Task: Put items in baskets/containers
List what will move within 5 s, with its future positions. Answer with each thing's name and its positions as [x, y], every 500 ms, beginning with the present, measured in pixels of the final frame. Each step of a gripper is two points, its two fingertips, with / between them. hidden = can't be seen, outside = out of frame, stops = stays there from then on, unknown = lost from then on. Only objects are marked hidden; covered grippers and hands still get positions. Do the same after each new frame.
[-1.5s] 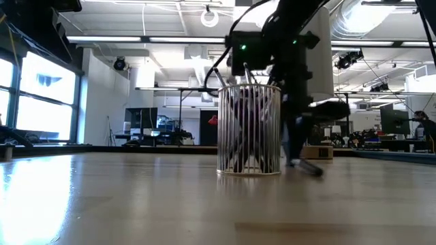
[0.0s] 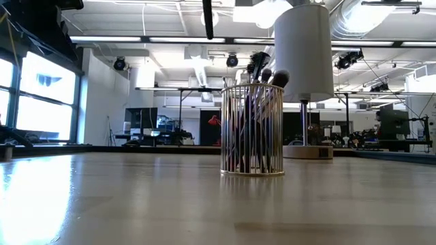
black makeup brush: [207, 3] [219, 37] [232, 71] [239, 104] [238, 121] stops
robot's left gripper: [76, 58]/[76, 58] [79, 57]/[79, 57] [77, 57]/[77, 57] [77, 57]/[77, 57] [79, 57]/[79, 57] [80, 57]/[80, 57] [97, 43]/[97, 43] [89, 53]/[89, 53] [101, 71]/[101, 71] [108, 42]/[108, 42] [107, 57]/[107, 57]
robot's right gripper: outside outside [226, 25]/[226, 25] [228, 50]/[229, 54] [228, 47]/[231, 57] [273, 12]/[271, 17] [289, 42]/[289, 43] [283, 48]/[283, 48] [277, 43]/[277, 44] [281, 49]/[281, 50] [287, 56]/[287, 56]

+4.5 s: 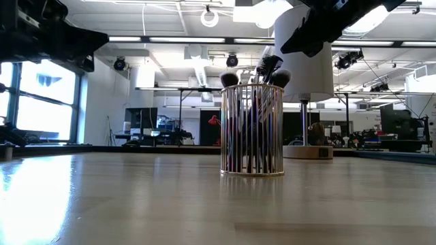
robot's left gripper: [108, 42]/[108, 42] [107, 57]/[107, 57] [108, 60]/[108, 60] [108, 60]/[108, 60] [108, 60]/[108, 59] [108, 59]/[108, 59] [108, 59]/[108, 59] [108, 59]/[108, 59] [108, 59]/[108, 59] [100, 54]/[100, 54] [100, 54]/[100, 54]
robot's right gripper: [281, 49]/[281, 50] [287, 56]/[287, 56] [314, 81]/[314, 81] [355, 92]/[354, 92] [360, 83]/[360, 83] stops

